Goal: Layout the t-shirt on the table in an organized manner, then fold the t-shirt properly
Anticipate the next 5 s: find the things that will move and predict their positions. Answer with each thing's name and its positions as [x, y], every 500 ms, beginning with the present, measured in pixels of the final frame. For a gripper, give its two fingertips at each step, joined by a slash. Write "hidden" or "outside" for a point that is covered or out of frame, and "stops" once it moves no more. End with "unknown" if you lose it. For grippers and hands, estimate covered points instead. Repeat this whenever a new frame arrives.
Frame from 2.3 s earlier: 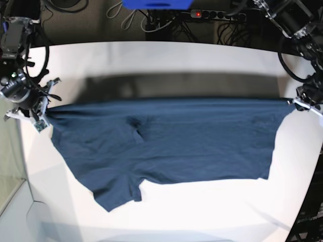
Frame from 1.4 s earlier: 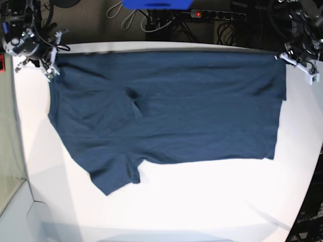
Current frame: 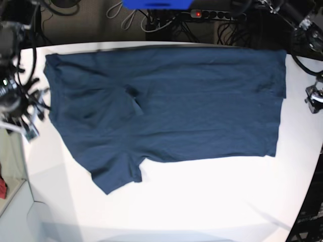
dark blue t-shirt: [161, 108] [161, 108] [161, 108] [161, 108] [161, 108] [161, 108] [161, 106] [161, 99] stops
robot's left gripper: outside/[313, 110] outside/[314, 113] outside/[318, 110] [310, 130]/[295, 135] [282, 143]/[267, 147] [272, 147]/[271, 147] [273, 150]/[273, 150] [279, 143]/[279, 143] [279, 134]/[278, 135] stops
robot's right gripper: [43, 117]/[28, 126] [86, 159]/[73, 168] [86, 152]/[74, 160] [91, 148]/[84, 151] [90, 147]/[89, 148] [90, 147]/[89, 148] [77, 146]/[76, 146] [66, 143]/[65, 143] [66, 132]/[65, 133] [67, 141]/[57, 147] [72, 145]/[60, 151]

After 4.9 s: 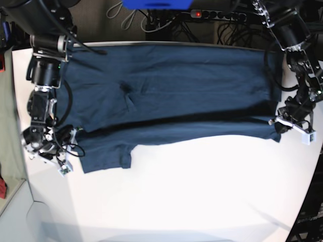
dark blue t-shirt: [160, 97] [160, 98] [159, 98] [159, 99] [159, 99] [159, 99] [159, 99] [159, 99] [159, 97] [158, 95] [158, 88]
robot's right gripper: [72, 146]/[60, 153] [79, 141]/[67, 147] [77, 145]/[77, 145] [62, 148]/[61, 148] [61, 141]/[61, 141] [70, 162]/[56, 167] [74, 157]/[60, 161] [76, 147]/[69, 149] [61, 147]/[59, 147] [50, 141]/[49, 141] [47, 120]/[45, 121]

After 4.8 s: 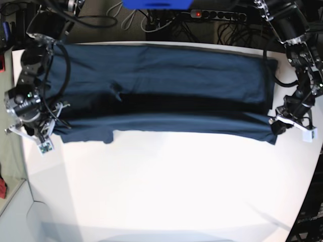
dark blue t-shirt: [158, 91] [157, 86] [157, 84] [156, 83] [157, 84] [157, 84] [157, 84] [157, 84] [156, 84] [156, 82] [155, 81]
robot's left gripper: [276, 134]/[275, 134] [275, 124]/[274, 125] [275, 118]/[275, 118] [271, 107]/[271, 108] [274, 107]/[272, 108] [276, 106]/[270, 110] [276, 105]/[271, 108] [276, 105]/[271, 108] [280, 102]/[274, 106] [289, 99]/[283, 102] [285, 98]/[279, 102]
robot's right gripper: [46, 130]/[44, 131] [51, 103]/[50, 104] [60, 90]/[58, 91] [68, 87]/[67, 88] [68, 87]/[64, 89] [60, 90]/[45, 97] [67, 135]/[52, 141] [83, 129]/[77, 131] [61, 125]/[61, 126] [54, 100]/[53, 101] [65, 78]/[64, 79]

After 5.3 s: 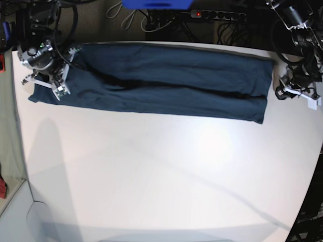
dark blue t-shirt: [153, 81] [152, 80] [152, 80] [152, 80] [152, 80] [152, 80] [161, 80] [161, 88] [156, 92] [153, 92] [149, 92]
robot's left gripper: [284, 96]/[279, 99] [282, 96]/[271, 102] [273, 95]/[262, 98] [265, 103]/[254, 106] [264, 100]/[254, 102] [256, 100]/[255, 100] [278, 96]/[277, 96] [258, 113]/[256, 113] [224, 116]/[222, 116] [188, 109]/[186, 110] [171, 109]/[170, 109]
robot's right gripper: [61, 76]/[60, 77] [59, 76]/[55, 78] [67, 72]/[51, 80] [70, 72]/[55, 81] [70, 73]/[55, 81] [70, 72]/[55, 81] [82, 71]/[67, 80] [97, 83]/[83, 92] stops

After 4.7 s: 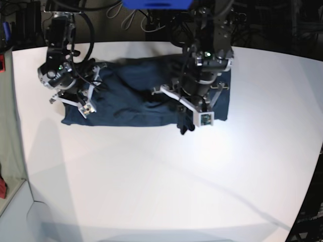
dark blue t-shirt: [151, 92] [148, 92] [148, 92] [147, 92] [144, 92] [141, 92] [141, 91] [141, 90] [140, 90] [142, 92] [146, 98]
robot's left gripper: [182, 110]/[180, 111] [162, 107]/[161, 107] [163, 112]/[162, 112] [161, 116]/[160, 116] [158, 114]/[144, 114] [204, 127]/[199, 128] [154, 85]/[150, 83] [220, 96]/[212, 98] [222, 98]/[212, 101] [222, 98]/[213, 101] [225, 98]/[215, 101]
robot's right gripper: [98, 85]/[84, 94] [98, 85]/[84, 94] [98, 85]/[84, 94] [98, 85]/[84, 94] [98, 85]/[84, 94] [98, 85]/[84, 94] [98, 86]/[84, 94] [89, 86]/[74, 95] [75, 95]/[59, 103] [78, 86]/[63, 91] [85, 92]/[71, 95]

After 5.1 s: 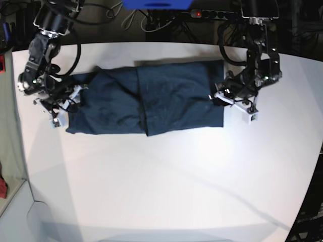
dark blue t-shirt: [146, 99] [148, 98] [151, 97] [155, 94] [160, 92] [168, 91] [181, 91] [185, 95] [188, 96] [192, 98] [193, 98]
robot's left gripper: [225, 98]/[216, 101] [226, 97]/[216, 99] [229, 100]/[219, 102] [246, 99]/[238, 104] [233, 103]/[224, 107] [232, 103]/[224, 107] [231, 103]/[223, 107] [263, 92]/[255, 97] [254, 94]/[246, 99] [238, 97]/[231, 101] [239, 95]/[231, 99]
robot's right gripper: [88, 96]/[74, 99] [91, 98]/[88, 99] [88, 91]/[86, 92] [76, 90]/[74, 91] [101, 96]/[98, 97] [150, 103]/[148, 105] [195, 99]/[194, 101] [201, 110]/[199, 112] [200, 116]/[198, 118] [217, 107]/[216, 110] [216, 113]/[215, 115]

